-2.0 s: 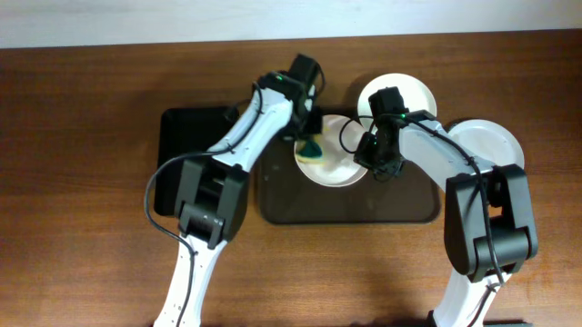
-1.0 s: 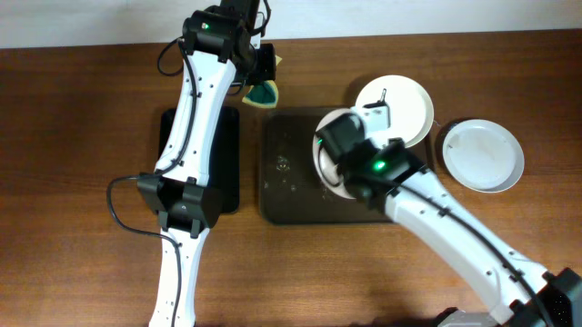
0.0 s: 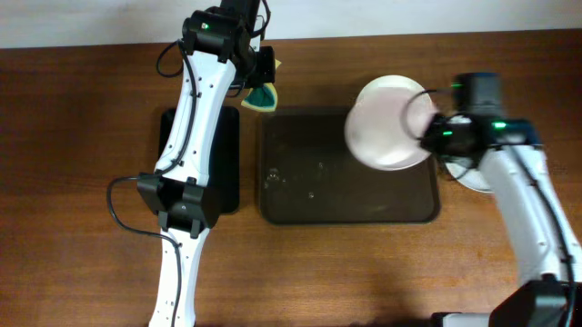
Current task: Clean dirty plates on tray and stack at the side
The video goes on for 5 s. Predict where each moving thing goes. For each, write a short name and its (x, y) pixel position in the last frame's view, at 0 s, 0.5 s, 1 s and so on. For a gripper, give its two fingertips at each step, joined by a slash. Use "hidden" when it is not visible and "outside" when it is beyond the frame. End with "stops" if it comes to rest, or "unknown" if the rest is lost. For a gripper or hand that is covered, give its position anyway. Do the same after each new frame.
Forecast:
green and yellow sponge: (261, 92) (261, 92) (261, 92) (261, 92) (261, 92) (262, 93) (266, 95) (280, 100) (241, 109) (210, 145) (208, 153)
pale pink plate: (389, 128) (485, 143) (488, 154) stops
cream white plate: (394, 112) (394, 112) (394, 112) (393, 117) (392, 123) (381, 137) (358, 162) (348, 163) (342, 146) (339, 142) (338, 142)
robot's left gripper: (261, 79)/(261, 79) (261, 79)/(261, 79) (261, 79)/(261, 79) (261, 79)/(261, 79) (261, 78)/(261, 78) (261, 78)/(261, 78) (263, 82)/(263, 82) (286, 88)/(286, 88) (251, 97)/(251, 97) (204, 138)/(204, 138) (206, 150)/(206, 150)
robot's right gripper: (439, 142)/(439, 142) (540, 172)/(540, 172) (474, 135)/(489, 147) (419, 140)/(432, 147) (407, 139)/(421, 145) (396, 177)/(405, 179) (382, 150)/(406, 150) (382, 152)/(383, 152) (379, 157)/(379, 157) (374, 154)/(374, 154) (374, 154)/(374, 154)

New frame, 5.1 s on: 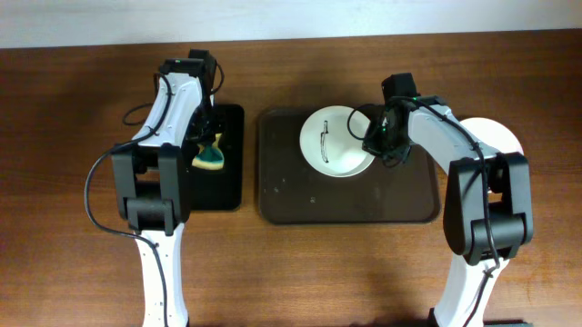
green and yellow sponge: (209, 153) (265, 137) (301, 138) (304, 160) (312, 164) (314, 134) (324, 136) (311, 149) (287, 126) (267, 98) (257, 96)
cream white plate: (337, 142) (325, 147) (318, 154) (317, 160) (319, 156) (324, 141) (321, 146) (316, 158) (324, 168) (351, 168) (380, 146)
robot's left gripper: (210, 144)/(210, 144) (261, 117)/(261, 117) (306, 124)/(306, 124) (306, 166)/(306, 166) (312, 158)/(312, 158) (311, 117)/(311, 117) (334, 128)/(334, 128) (301, 139)/(301, 139) (288, 115)/(288, 115) (266, 86)/(266, 86) (258, 87)/(258, 87)
robot's right gripper: (373, 153)/(373, 153) (364, 161)/(364, 161) (353, 165)/(353, 165) (353, 166)/(353, 166) (353, 164)/(353, 164) (353, 163)/(353, 163) (353, 164)/(354, 164) (350, 164)/(351, 164) (350, 167)/(350, 167) (392, 168)/(393, 168) (416, 148)/(416, 148)

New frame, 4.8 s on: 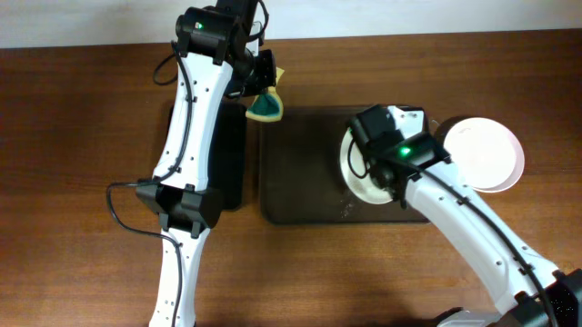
green and yellow sponge: (266, 102) (244, 86) (242, 85) (241, 85) (239, 86) (232, 103) (215, 144) (216, 158) stops
cream white plate: (375, 163) (389, 120) (382, 121) (418, 141) (497, 144) (483, 153) stops
robot's left gripper: (265, 89)/(265, 89) (243, 72)/(243, 72) (240, 71)/(240, 71) (238, 70)/(238, 70) (238, 70)/(238, 70) (229, 70)/(229, 70) (211, 133)/(211, 133) (198, 155)/(234, 151) (169, 73)/(220, 63) stops
robot's right gripper: (414, 160)/(414, 160) (419, 136)/(420, 136) (420, 129)/(420, 129) (438, 148)/(439, 148) (532, 179)/(532, 179) (485, 159)/(504, 175) (430, 139)/(460, 152) (423, 141)/(454, 152) (430, 131)/(468, 143) (455, 137)/(509, 149) (444, 143)/(499, 143)

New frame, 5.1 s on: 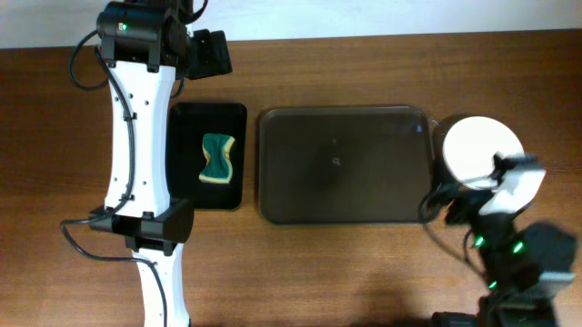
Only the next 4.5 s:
robot's left gripper: (169, 73)/(220, 62) (169, 73)/(220, 62) (169, 73)/(220, 62) (159, 61)/(212, 51) (127, 111)/(187, 118) (137, 198)/(191, 200) (142, 207)/(193, 209) stops
robot's right gripper: (435, 160)/(489, 157) (408, 195)/(455, 190) (405, 199)/(451, 194) stops

